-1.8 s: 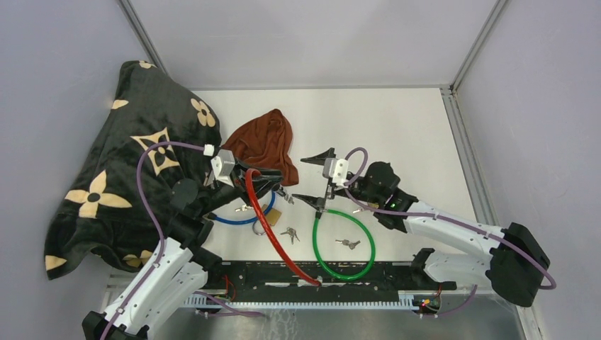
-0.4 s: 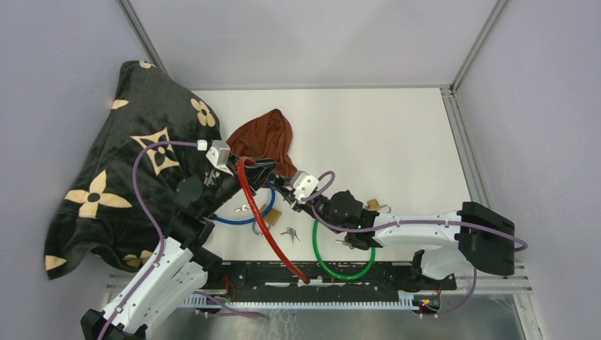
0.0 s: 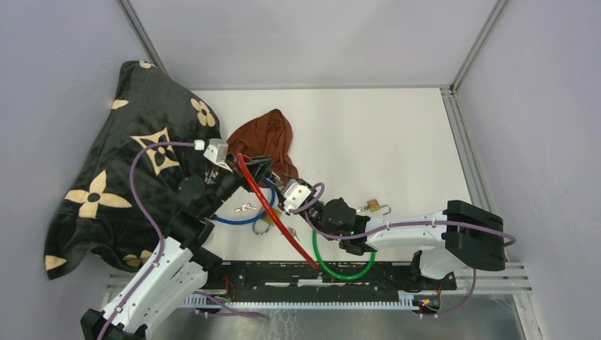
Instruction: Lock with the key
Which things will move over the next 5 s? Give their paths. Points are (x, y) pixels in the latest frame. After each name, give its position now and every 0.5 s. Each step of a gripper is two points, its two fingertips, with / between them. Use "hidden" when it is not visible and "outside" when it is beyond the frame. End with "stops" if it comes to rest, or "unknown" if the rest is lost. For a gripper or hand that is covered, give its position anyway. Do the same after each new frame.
red cable lock: (269, 210) (280, 183) (274, 162) (274, 154) (273, 154) (278, 143) (293, 142) (296, 136) (301, 138) (297, 139) (274, 135)
robot's left gripper: (269, 157)/(270, 158) (254, 151)/(255, 151) (240, 153)/(241, 153) (239, 154)/(241, 154) (241, 157)/(242, 157) (250, 167)/(258, 169) (256, 173)/(271, 189) (265, 171)/(275, 186) (269, 165)/(278, 184) (274, 175)/(275, 175) (253, 165)/(253, 166)
robot's right gripper: (274, 182)/(283, 171) (314, 180)/(335, 159) (329, 198)/(343, 167) (316, 191)/(333, 165) (314, 170)/(323, 161) (323, 147)/(324, 146) (336, 136)/(338, 134) (336, 123)/(337, 121) (339, 114)/(340, 111) (338, 121)/(340, 119) (319, 161)/(334, 142)

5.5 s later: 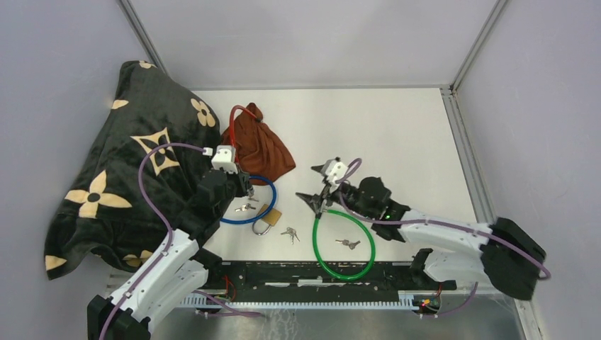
red cable lock: (236, 136) (235, 136) (233, 136) (236, 141) (242, 149) (239, 151) (246, 142) (263, 130) (284, 119) (287, 118) (281, 122)
robot's left gripper: (245, 173)/(246, 173) (249, 174)/(250, 174) (252, 175)/(253, 175) (254, 169)/(271, 174) (269, 155)/(277, 163) (275, 164)/(275, 164) (269, 169)/(270, 169) (276, 175)/(276, 176) (251, 139)/(251, 140) (250, 136)/(250, 136) (256, 139)/(256, 139)
robot's right gripper: (297, 190)/(312, 167) (246, 191)/(258, 169) (249, 189)/(253, 182) (259, 185)/(261, 179) (271, 184)/(271, 176) (275, 190)/(275, 173) (297, 159)/(307, 127) (300, 132)/(316, 102) (333, 139)/(356, 113) (347, 144)/(371, 121) (326, 114)/(348, 91)

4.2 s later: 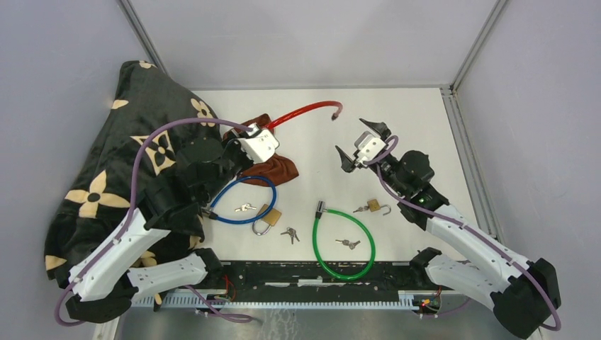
red cable lock: (291, 116) (285, 119) (278, 123) (272, 126) (266, 130) (259, 134) (253, 137) (247, 141) (240, 144) (235, 148) (236, 149)
robot's left gripper: (250, 136)/(250, 136) (250, 137)/(250, 138) (258, 140)/(258, 140) (261, 136)/(261, 136) (261, 136)/(262, 136) (261, 133)/(261, 134) (250, 145)/(250, 145) (250, 155)/(250, 155) stops
robot's right gripper: (338, 144)/(360, 119) (343, 137)/(367, 115) (323, 112)/(345, 89) (315, 99)/(335, 79) (310, 88)/(328, 70) (311, 82)/(311, 81) (299, 129)/(301, 126) (260, 160)/(261, 157) (256, 154)/(257, 151) (258, 155)/(259, 152) (261, 156)/(262, 153)

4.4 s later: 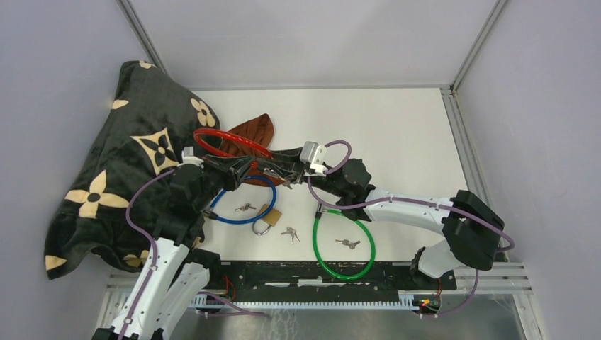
red cable lock: (235, 147) (236, 149) (237, 151) (237, 152) (238, 154) (239, 155) (240, 157) (241, 158) (242, 160) stops
robot's left gripper: (252, 158)/(252, 157) (253, 157)/(253, 157) (253, 155)/(253, 155) (252, 154)/(252, 153) (253, 154)/(253, 154) (254, 155)/(254, 155) (255, 152)/(255, 152) (253, 146)/(253, 146) (252, 145)/(252, 145) (248, 139)/(248, 139) (250, 144)/(250, 144)
robot's right gripper: (258, 156)/(259, 152) (261, 156)/(262, 153) (262, 154)/(264, 151) (263, 153)/(265, 150) (263, 154)/(265, 149) (261, 159)/(265, 150) (265, 161)/(266, 159) (264, 158)/(265, 157) (265, 157)/(267, 150) (264, 166)/(267, 153) (265, 180)/(269, 158)

